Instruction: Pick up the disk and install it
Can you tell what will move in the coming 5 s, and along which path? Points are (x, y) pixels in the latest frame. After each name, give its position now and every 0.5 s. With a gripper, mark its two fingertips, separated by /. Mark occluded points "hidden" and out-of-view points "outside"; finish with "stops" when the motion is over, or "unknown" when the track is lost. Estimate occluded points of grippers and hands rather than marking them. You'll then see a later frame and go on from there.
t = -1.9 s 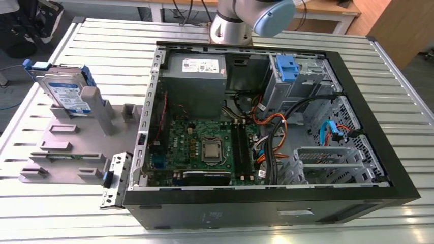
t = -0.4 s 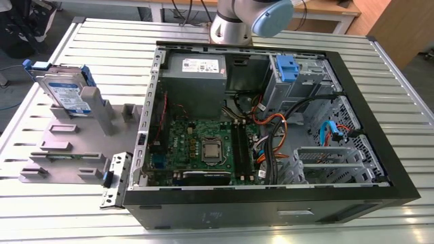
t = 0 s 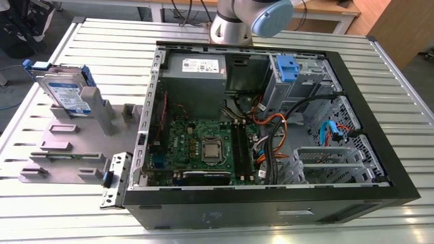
black robot gripper: (33, 49)/(40, 44) (33, 52)/(41, 46) (33, 53)/(41, 48) (34, 54)/(41, 49) (35, 54)/(42, 49) (36, 54)/(43, 49) (37, 54)/(44, 49) (38, 54)/(45, 49) (39, 55)/(46, 50) stops

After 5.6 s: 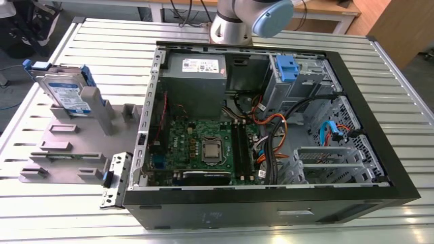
black robot gripper: (44, 56)/(50, 52) (45, 58)/(51, 53) (46, 60)/(52, 55) (47, 62)/(53, 56) (47, 64)/(54, 58) (49, 65)/(55, 59) stops

